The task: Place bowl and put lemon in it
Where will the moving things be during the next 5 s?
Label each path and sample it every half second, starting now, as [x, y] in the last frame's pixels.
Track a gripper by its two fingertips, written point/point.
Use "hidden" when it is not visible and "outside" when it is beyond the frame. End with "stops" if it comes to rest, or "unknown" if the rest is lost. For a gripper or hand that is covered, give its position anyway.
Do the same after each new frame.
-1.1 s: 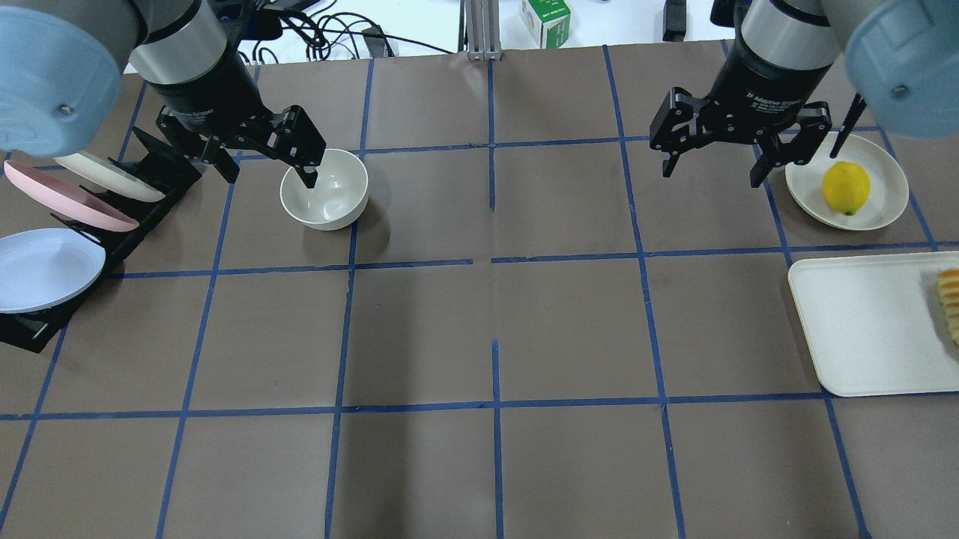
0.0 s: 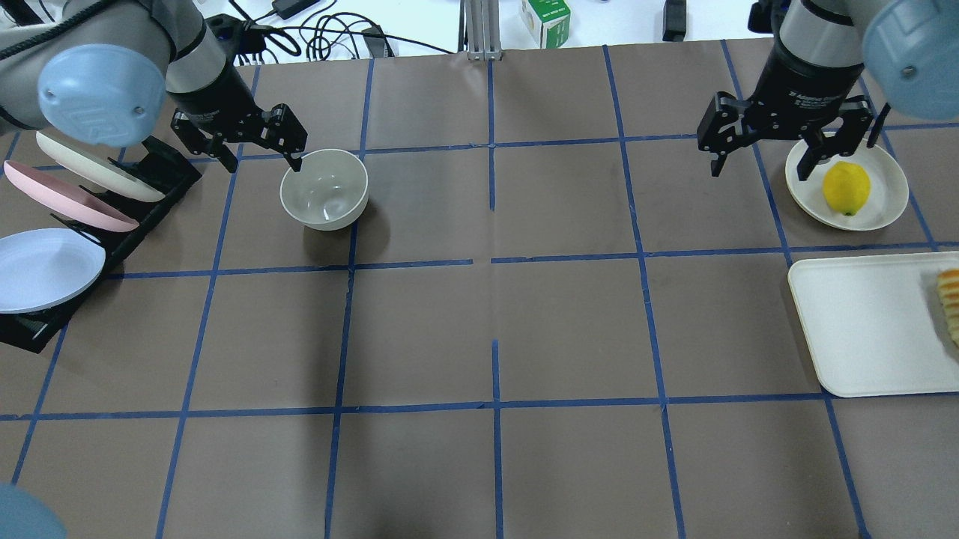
white bowl: [325, 189] [325, 189] [325, 189] [326, 189] [328, 191] [347, 188] [420, 191] [474, 217] [488, 236] stops
yellow lemon: [847, 187] [847, 187] [847, 187] [847, 187] [847, 187] [847, 188] [848, 191] [844, 182] [831, 166] [769, 160] [677, 167]
robot's left gripper: [238, 168]/[296, 166] [247, 190]/[295, 187] [271, 208]/[310, 205] [294, 205]/[301, 204] [297, 204]/[297, 204] [306, 198]/[306, 198] [390, 206]/[390, 206] [454, 246]/[454, 246] [455, 250]/[455, 250] [421, 247]/[454, 242] [362, 224]/[416, 213]
robot's right gripper: [716, 171]/[795, 176] [790, 155]/[862, 158] [821, 156]/[886, 157] [831, 162]/[890, 166] [830, 169]/[886, 174] [825, 176]/[879, 182] [831, 183]/[868, 187] [843, 175]/[882, 180] [812, 160]/[853, 161] [747, 153]/[790, 152] [651, 160]/[693, 161]

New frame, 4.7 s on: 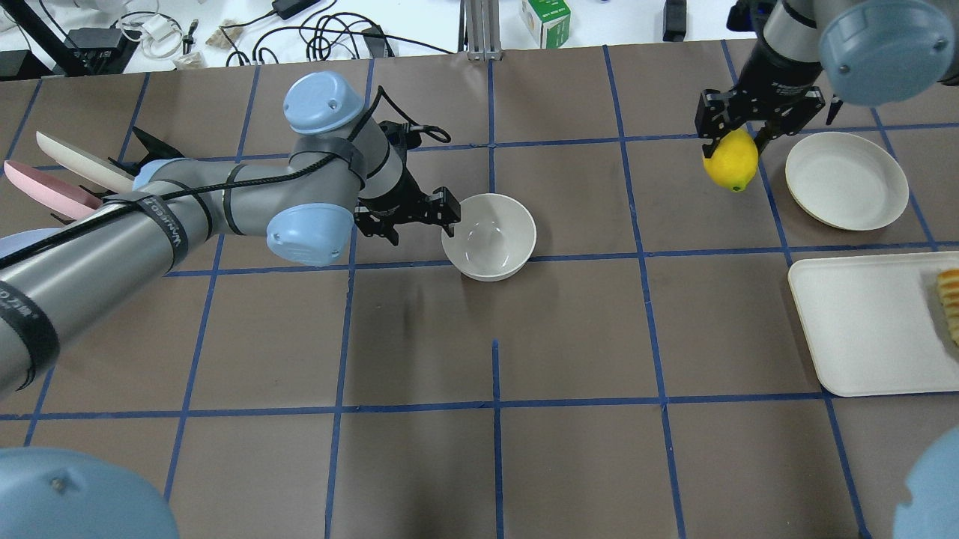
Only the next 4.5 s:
yellow lemon: [731, 160] [633, 172] [551, 190] [499, 213] [487, 231] [487, 240] stops
robot's left gripper: [401, 240]/[448, 232] [324, 209]/[383, 201] [271, 195]/[340, 190] [253, 185]/[325, 182] [249, 180]/[322, 177] stops
robot's right gripper: [707, 154]/[749, 154] [611, 166]/[653, 168] [527, 179]/[567, 184] [478, 209]/[515, 215] [470, 227]/[505, 232] [470, 228]/[510, 233] [477, 202]/[533, 211] [574, 172]/[637, 177] [648, 166]/[723, 172] [661, 180]/[741, 185]

